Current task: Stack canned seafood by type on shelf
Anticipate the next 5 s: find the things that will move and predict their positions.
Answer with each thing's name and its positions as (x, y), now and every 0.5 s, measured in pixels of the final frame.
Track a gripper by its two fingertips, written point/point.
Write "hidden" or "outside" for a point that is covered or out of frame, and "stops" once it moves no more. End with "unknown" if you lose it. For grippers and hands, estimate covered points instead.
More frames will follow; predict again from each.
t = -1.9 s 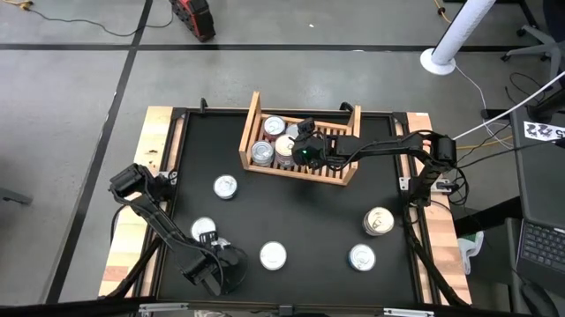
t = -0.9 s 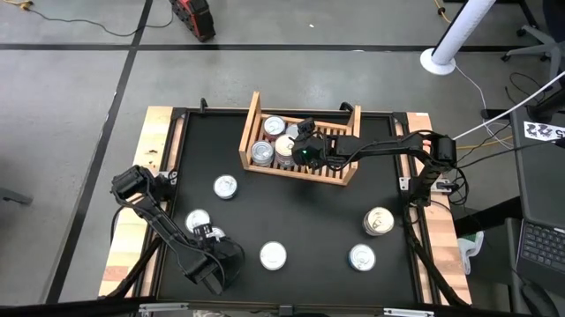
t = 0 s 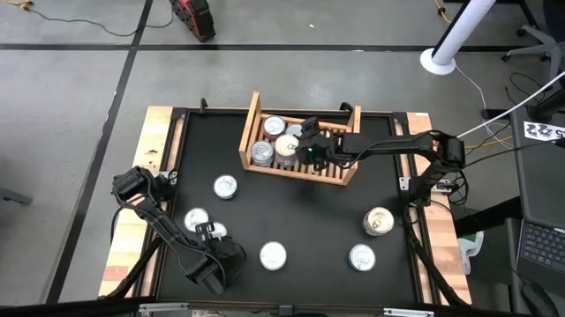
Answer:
red-labelled can: (215, 234) (220, 232) (231, 225) (244, 214) (256, 204) (267, 189) (271, 163) (273, 137) (273, 120) stops
left gripper: (226, 230)/(205, 241) (230, 227)/(209, 240) (240, 217)/(222, 233) (250, 205)/(236, 224) (261, 193)/(250, 214) (269, 177)/(264, 201) (270, 151)/(270, 174) (269, 125)/(274, 149) (268, 108)/(275, 131) stops
right gripper: (292, 134)/(290, 163) (300, 131)/(298, 162) (308, 127)/(306, 158) (313, 125)/(311, 157) (318, 123)/(317, 155) (323, 122)/(321, 154) stops

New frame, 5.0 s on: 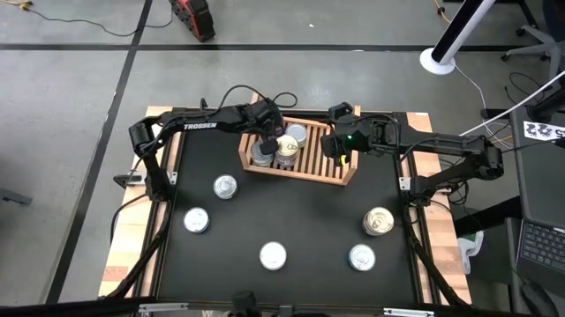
left gripper: (269, 111)/(275, 134) (269, 109)/(277, 137) (269, 103)/(277, 133) (257, 125)/(259, 157) (239, 182)/(226, 210) (226, 200)/(208, 225) (216, 206)/(194, 229) (210, 209)/(189, 230) stops

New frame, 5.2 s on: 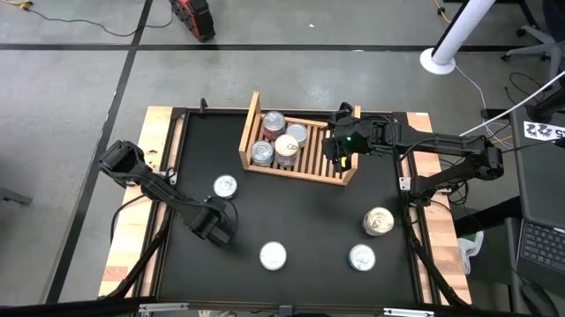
teal-labelled can: hidden hidden hidden (262, 196) (269, 191) (269, 177) (264, 162) (261, 150) stops
left gripper: (210, 212)/(192, 229) (227, 212)/(212, 231) (246, 198)/(236, 219) (260, 189)/(252, 211) (271, 180)/(266, 203) (269, 166)/(267, 188) (264, 151)/(264, 174) (260, 138)/(263, 161) stops

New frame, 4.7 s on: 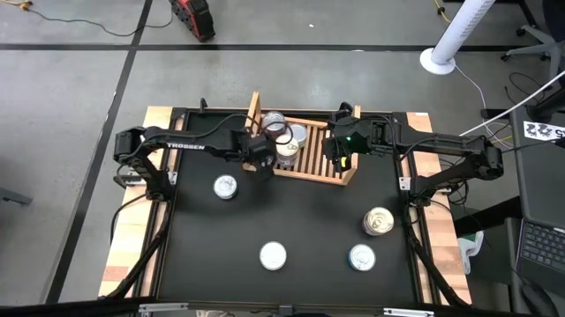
silver-topped can: (273, 255) (273, 255) (273, 255) (273, 255) (273, 255) (273, 255) (273, 254) (276, 244) (278, 235) (280, 227) (281, 220)
left gripper: (262, 137)/(265, 161) (263, 136)/(267, 165) (262, 134)/(267, 165) (275, 158)/(274, 189) (279, 186)/(271, 216) (278, 217)/(263, 245) (277, 240)/(258, 267) (280, 232)/(263, 257) (282, 224)/(267, 247) (284, 216)/(271, 237) (284, 209)/(273, 231)
right gripper: (322, 129)/(322, 160) (322, 129)/(322, 160) (322, 129)/(322, 160) (318, 136)/(320, 163) (314, 150)/(318, 174) (310, 167)/(316, 189) (306, 182)/(315, 203) (302, 187)/(311, 208) (299, 192)/(308, 214) (296, 196)/(305, 219) (295, 196)/(302, 220)

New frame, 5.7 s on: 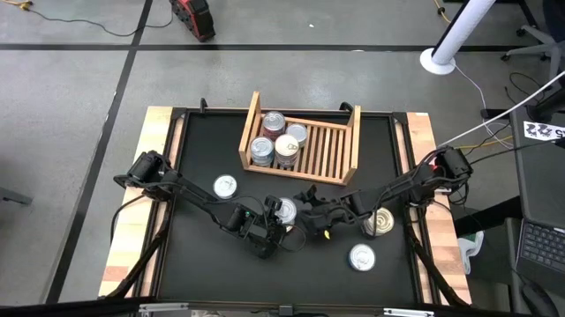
left gripper: (284, 200)/(276, 223) (284, 200)/(276, 223) (284, 200)/(276, 223) (284, 200)/(276, 223) (284, 200)/(276, 223) (284, 199)/(277, 222) (285, 194)/(279, 217) (285, 192)/(280, 215) (283, 190)/(281, 214) stops
right gripper: (294, 197)/(298, 222) (293, 199)/(295, 223) (288, 197)/(287, 223) (290, 209)/(290, 226) (290, 209)/(290, 226) (290, 209)/(290, 226) (290, 205)/(291, 224) (291, 204)/(291, 223) stops

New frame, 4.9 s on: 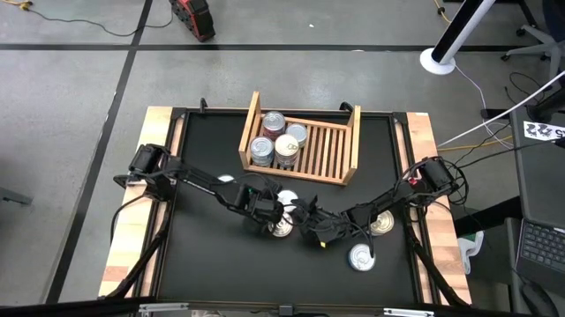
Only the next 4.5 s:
silver-topped can: (286, 202) (286, 202) (285, 198) (286, 197) (292, 198) (295, 201) (296, 201) (297, 193) (297, 179) (297, 165)
left gripper: (282, 188)/(282, 214) (282, 188)/(282, 214) (283, 185)/(282, 210) (284, 185)/(283, 210) (288, 184)/(287, 210) (290, 183)/(288, 214) (290, 183)/(287, 214) (285, 179)/(282, 211) (274, 173)/(271, 205) (264, 167)/(261, 199)
right gripper: (292, 201)/(290, 220) (292, 201)/(290, 220) (293, 200)/(287, 216) (296, 199)/(286, 213) (302, 194)/(286, 209) (305, 193)/(286, 209) (306, 193)/(287, 209) (307, 186)/(288, 201) (307, 175)/(287, 186) (308, 163)/(287, 172)

